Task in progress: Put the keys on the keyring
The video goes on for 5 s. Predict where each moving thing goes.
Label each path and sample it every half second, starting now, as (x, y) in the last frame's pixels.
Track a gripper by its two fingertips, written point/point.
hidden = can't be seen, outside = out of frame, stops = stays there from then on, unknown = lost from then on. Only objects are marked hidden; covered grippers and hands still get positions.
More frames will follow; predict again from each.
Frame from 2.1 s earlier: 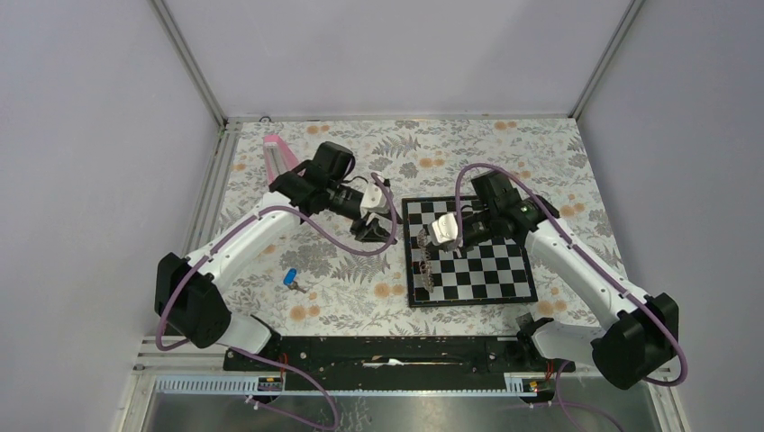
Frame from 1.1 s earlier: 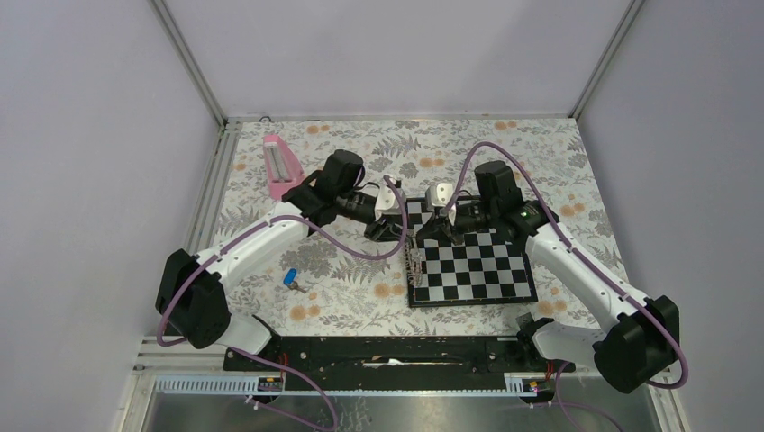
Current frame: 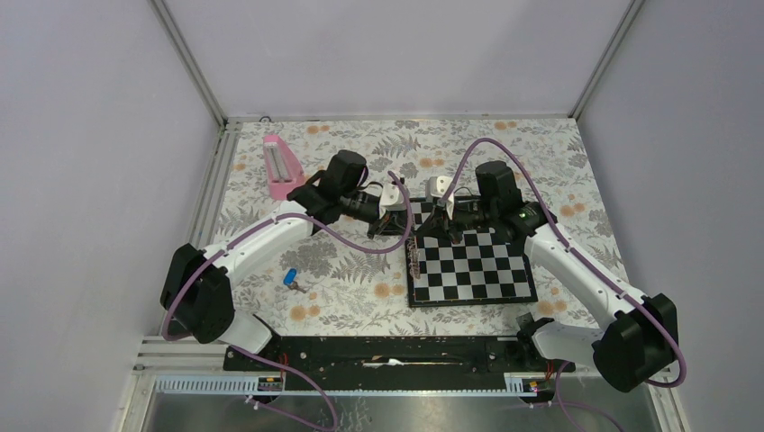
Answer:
large metal keyring: (413, 255) (407, 248) (383, 221) (360, 189) (341, 145) stops
robot's left gripper: (415, 234)/(415, 234) (412, 227)/(412, 227) (383, 197)/(383, 197) (352, 163)/(352, 163) (333, 124)/(333, 124) stops
robot's right gripper: (416, 233)/(416, 233) (423, 236)/(426, 211) (422, 239)/(428, 206) (393, 252)/(397, 223) (340, 263)/(341, 244) (304, 270)/(308, 255) (286, 281)/(291, 267) (286, 288)/(291, 274) (287, 286)/(290, 277) (285, 289)/(288, 282) (286, 287)/(287, 283)

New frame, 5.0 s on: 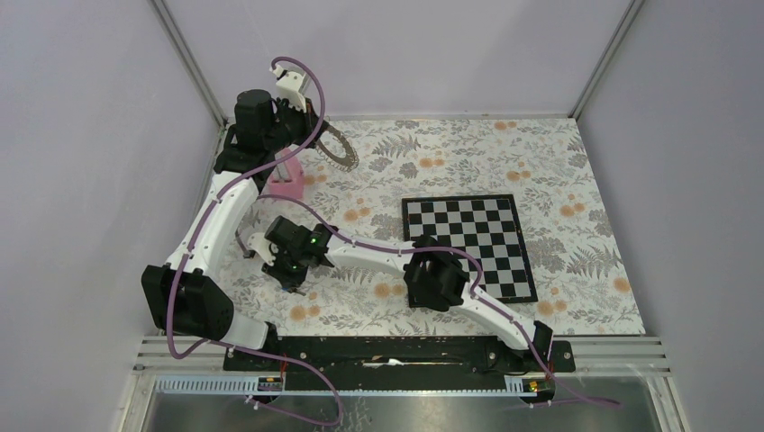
large metal keyring: (337, 147) (337, 148) (337, 148) (338, 149) (338, 153) (342, 161) (350, 178) (366, 210) (377, 235) (382, 248) (382, 253)
key with blue tag: (292, 285) (292, 287) hidden hidden hidden (371, 245) (379, 238) (392, 226) (401, 226) (395, 235) (391, 239)
robot's left gripper: (327, 123)/(327, 123) (327, 124)/(327, 124) (327, 125)/(327, 125) (327, 127)/(327, 127) (330, 132)/(330, 132) (334, 137)/(334, 137) (345, 158)/(345, 158) (370, 190)/(370, 190) (381, 219)/(381, 220) (383, 233)/(383, 233) (382, 236)/(382, 236)
robot's right gripper: (286, 287)/(287, 284) (287, 286)/(287, 286) (298, 286)/(298, 286) (348, 259)/(348, 259) (364, 244)/(364, 244) (373, 238)/(373, 238) (376, 234)/(376, 234) (395, 217)/(395, 217) (406, 214)/(406, 214) (394, 229)/(394, 229) (391, 229)/(391, 229)

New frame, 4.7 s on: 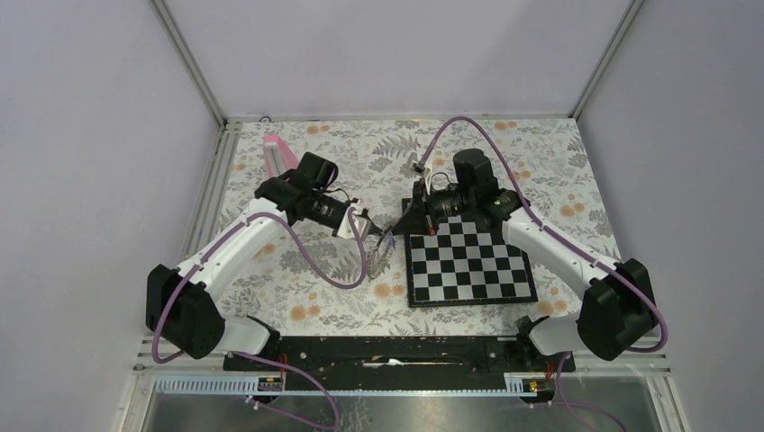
key with blue tag: (392, 239) (390, 240) (390, 239) (388, 239) (389, 240) (390, 242) (388, 246) (386, 250) stops
robot's right gripper: (393, 230)/(393, 230) (390, 229)/(390, 229) (390, 229)/(390, 229) (389, 230)/(389, 230) (389, 231)/(389, 231) (390, 235)/(390, 235) (389, 241)/(389, 241) (388, 248)/(388, 248) stops

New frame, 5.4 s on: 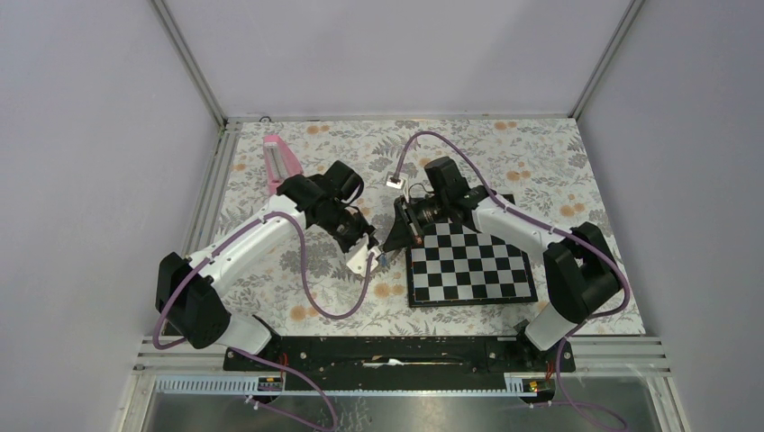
robot's left gripper: (377, 247)/(377, 247) (376, 251)/(376, 251) (376, 250)/(376, 250) (377, 247)/(377, 247) (378, 247)/(378, 247) (378, 244)/(378, 244) (378, 243)/(378, 243) (378, 241)/(378, 241) (383, 233)/(383, 233) (381, 240)/(381, 240) (381, 244)/(381, 244)

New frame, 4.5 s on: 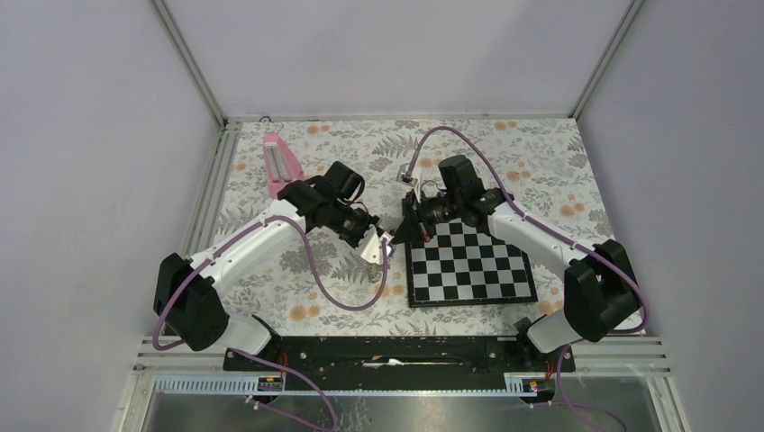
robot's left gripper: (381, 239)/(381, 239) (381, 243)/(381, 243) (381, 245)/(381, 245) (381, 246)/(381, 246) (380, 249)/(380, 249) (379, 253)/(379, 253) (379, 260)/(379, 260) (378, 260)/(378, 260) (378, 253)/(378, 253) stops
robot's right gripper: (392, 241)/(392, 241) (391, 245)/(391, 245) (388, 246)/(388, 246) (387, 248)/(387, 248) (387, 250)/(387, 250) (385, 255)/(385, 255) (383, 256)/(383, 256) (383, 256)/(383, 256) (383, 251)/(383, 251) stops

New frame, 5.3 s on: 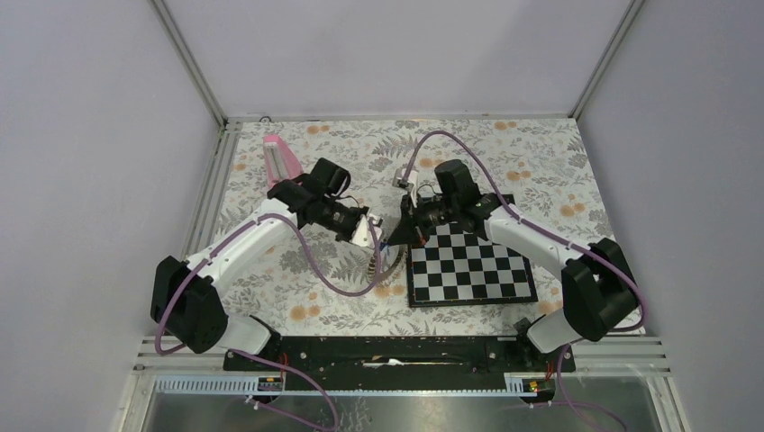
large metal keyring: (384, 260) (383, 256) (385, 253) (388, 249) (400, 248) (406, 244) (404, 243) (404, 244) (400, 246) (400, 249) (406, 251)
key with blue tag: (386, 249) (389, 244) (391, 241) (395, 237) (405, 234) (409, 229) (409, 228) (407, 230) (408, 237) stops
robot's left gripper: (380, 240)/(380, 240) (385, 234)/(385, 234) (387, 235)/(387, 235) (390, 231)/(390, 231) (400, 225)/(400, 225) (404, 220)/(404, 220) (404, 219)/(404, 219) (404, 217)/(404, 220) (406, 213)/(404, 227) (408, 224)/(406, 234) (409, 224)/(407, 232)
robot's right gripper: (388, 242)/(388, 242) (391, 238)/(392, 235) (400, 229)/(401, 223) (408, 234)/(409, 219) (409, 226)/(411, 210) (408, 221)/(410, 209) (407, 219)/(408, 213) (407, 219)/(407, 219) (409, 225)/(409, 225) stops

